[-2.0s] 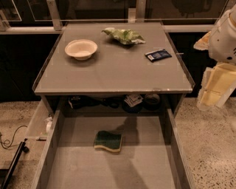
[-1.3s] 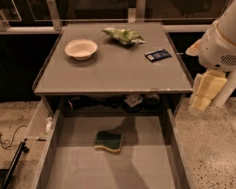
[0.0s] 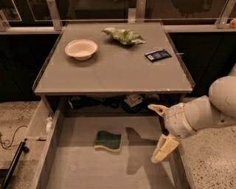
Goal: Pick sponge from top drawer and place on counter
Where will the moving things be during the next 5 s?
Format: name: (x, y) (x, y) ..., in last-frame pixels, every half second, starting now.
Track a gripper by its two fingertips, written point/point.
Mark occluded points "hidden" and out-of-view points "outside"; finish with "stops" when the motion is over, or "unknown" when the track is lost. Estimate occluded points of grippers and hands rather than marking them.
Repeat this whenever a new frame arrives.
robot gripper: (148, 106)/(154, 161) (143, 111)/(146, 164) (136, 114)/(134, 163) (130, 114)/(124, 160) (123, 118)/(118, 163) (117, 123)/(114, 165) (115, 126)/(112, 161) (113, 131)/(110, 154) (112, 133)/(110, 152) (113, 134)/(111, 152) (114, 133)/(112, 152)

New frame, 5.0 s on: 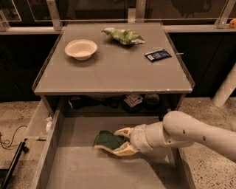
green and yellow sponge: (110, 142) (115, 136) (124, 120) (133, 102) (138, 85) (137, 73) (138, 55) (136, 52) (132, 53) (129, 55) (129, 58)
robot gripper: (114, 133)/(112, 152) (120, 127)/(118, 148) (130, 110)/(128, 133) (139, 91)/(137, 116) (145, 73)/(142, 99) (144, 62)/(140, 86) (144, 46)/(140, 67) (142, 43)/(138, 62) (139, 46)/(134, 62) (137, 49)/(130, 63) (136, 52)/(129, 65)

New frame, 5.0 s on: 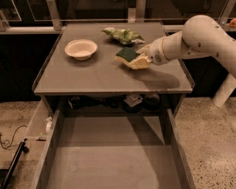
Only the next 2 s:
green and yellow sponge: (129, 58) (126, 60) (125, 61) (124, 63) (124, 65)
robot gripper: (136, 52)/(129, 65) (134, 54)/(127, 67) (133, 55)/(126, 68) (134, 55)/(125, 70) (136, 52)/(124, 76)

